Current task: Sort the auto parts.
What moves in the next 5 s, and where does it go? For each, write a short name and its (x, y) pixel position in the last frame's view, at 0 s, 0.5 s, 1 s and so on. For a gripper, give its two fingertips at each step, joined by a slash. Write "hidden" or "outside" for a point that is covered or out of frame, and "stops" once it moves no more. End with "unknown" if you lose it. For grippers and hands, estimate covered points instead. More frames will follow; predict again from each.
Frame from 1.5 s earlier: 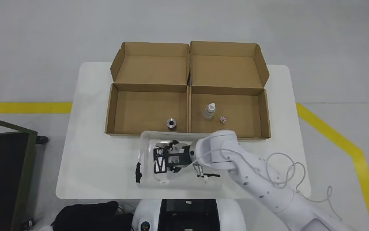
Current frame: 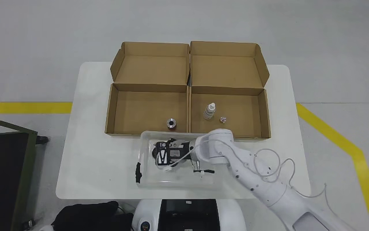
dark metal cylindrical sleeve: (159, 154) (152, 149) (151, 133) (170, 109) (197, 93) (224, 78) (227, 78) (199, 93) (171, 109) (166, 112) (160, 110)
robot's right gripper: (157, 163)/(157, 145) (149, 162)/(149, 142) (145, 145)/(147, 122) (164, 120)/(167, 93) (196, 98)/(204, 69) (216, 92)/(229, 62) (218, 92)/(232, 62) (188, 101)/(195, 74) (165, 119)/(169, 97) (161, 121)/(164, 103) (156, 120)/(159, 103)

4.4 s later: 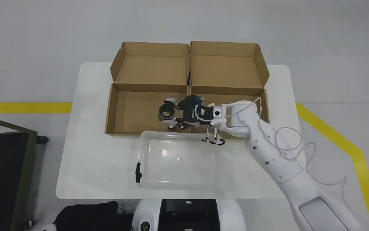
dark metal cylindrical sleeve: (167, 113) (161, 111) (157, 110) (157, 113) (158, 114) (160, 115) stops
robot's right gripper: (162, 122)/(165, 103) (157, 120)/(159, 104) (154, 119)/(156, 104) (155, 121)/(157, 106) (155, 123)/(158, 108) (153, 124)/(157, 92) (152, 119)/(158, 81) (172, 120)/(183, 76) (212, 123)/(236, 84) (244, 134)/(277, 104) (264, 144)/(303, 118)

